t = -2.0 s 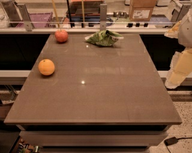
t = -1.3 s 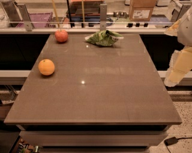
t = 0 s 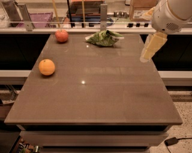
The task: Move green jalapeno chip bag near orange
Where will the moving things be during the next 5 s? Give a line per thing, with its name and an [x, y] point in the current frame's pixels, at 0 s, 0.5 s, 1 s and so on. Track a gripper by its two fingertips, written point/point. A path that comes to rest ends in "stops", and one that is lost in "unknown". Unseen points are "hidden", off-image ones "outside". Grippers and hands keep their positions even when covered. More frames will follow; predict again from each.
robot gripper: [144, 61]/[142, 17] [135, 54]/[134, 12] [128, 52]/[127, 14] [121, 52]/[122, 17] [119, 52]/[121, 17] [118, 51]/[120, 17] [116, 49]/[118, 17] [111, 49]/[113, 19] [106, 50]/[106, 26] [105, 44]/[105, 32] [104, 42]/[104, 34]

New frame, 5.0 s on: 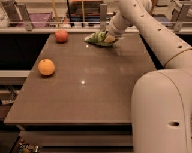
green jalapeno chip bag: [104, 39] [102, 38] [102, 38] [100, 36] [96, 36] [92, 39] [89, 48] [85, 58] [80, 68] [81, 69] [81, 71]
robot gripper: [104, 42]/[104, 34] [104, 41]/[103, 33] [104, 40]/[103, 33] [102, 38]/[102, 30] [99, 38]/[98, 29] [95, 41]/[94, 32] [92, 50]/[91, 40] [87, 62]/[86, 51] [82, 71]/[81, 61] [82, 73]/[81, 58] [83, 75]/[81, 56]

